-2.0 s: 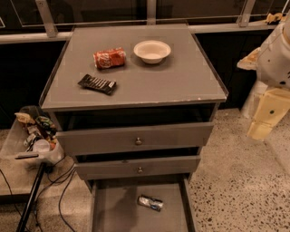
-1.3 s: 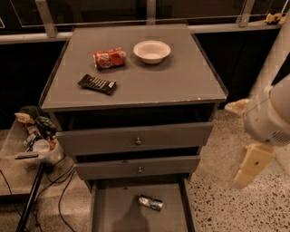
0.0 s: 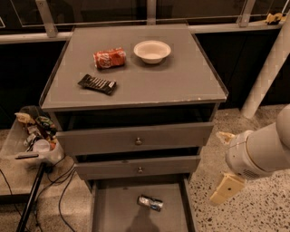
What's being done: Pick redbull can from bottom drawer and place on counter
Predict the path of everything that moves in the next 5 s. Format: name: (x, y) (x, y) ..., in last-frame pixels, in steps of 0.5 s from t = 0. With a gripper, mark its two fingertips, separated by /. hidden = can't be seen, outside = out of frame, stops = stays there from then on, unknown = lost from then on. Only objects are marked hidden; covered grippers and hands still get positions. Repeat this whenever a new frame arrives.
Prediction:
robot gripper: (217, 135)/(212, 203) (205, 140)/(200, 205) (192, 149)/(185, 208) (188, 155)/(181, 210) (186, 161)/(179, 213) (186, 167)/(178, 215) (186, 172)/(175, 216) (183, 173)/(173, 216) (180, 174)/(171, 216) (177, 175)/(169, 217) (174, 178)/(168, 221)

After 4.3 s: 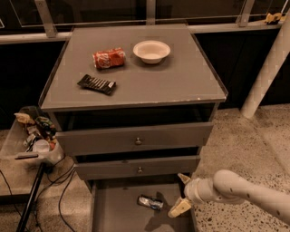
robot gripper: (179, 174)/(170, 216) (175, 177)/(169, 220) (171, 180)/(167, 223) (168, 182)/(164, 224) (165, 184)/(161, 224) (163, 185)/(158, 224) (161, 187)/(155, 223) (162, 188)/(153, 222) (162, 188)/(152, 221) (161, 190)/(151, 218) (157, 194)/(152, 212)

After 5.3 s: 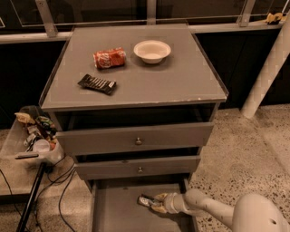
silver and blue Red Bull can: (150, 203) (151, 203) (153, 204) (158, 204) (166, 203) (173, 198) (180, 188) (185, 185) (189, 181) (194, 174) (197, 162)
robot gripper: (155, 197)/(152, 208) (155, 197)/(152, 208) (157, 198)/(154, 208) (163, 199)/(159, 210) (170, 197)/(167, 209) (177, 192)/(175, 205) (184, 182)/(182, 195) (189, 179)/(187, 193) (193, 175)/(192, 190) (198, 167)/(196, 183) (201, 154)/(199, 172)

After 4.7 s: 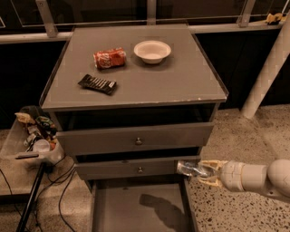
silver and blue Red Bull can: (196, 170) (197, 157) (197, 147) (196, 137) (193, 120) (187, 104) (182, 95) (169, 79) (164, 66) (165, 61) (172, 65)
robot gripper: (199, 162)/(198, 179) (201, 149)/(200, 167) (201, 139)/(200, 157) (200, 128)/(200, 147) (196, 110)/(196, 130) (190, 93)/(192, 114) (184, 84)/(186, 105) (172, 68)/(176, 88) (167, 56)/(171, 73) (170, 52)/(172, 67) (178, 55)/(178, 71)

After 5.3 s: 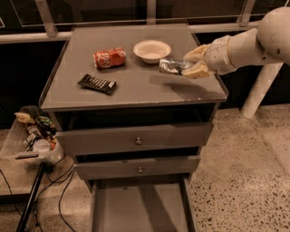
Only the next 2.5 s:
silver and blue Red Bull can: (177, 67) (168, 69) (159, 70) (157, 72) (156, 73) (157, 76)
robot gripper: (184, 58)/(182, 73) (174, 60)/(173, 74) (164, 61)/(164, 75) (163, 63)/(163, 77) (161, 65)/(161, 78) (162, 64)/(162, 85)

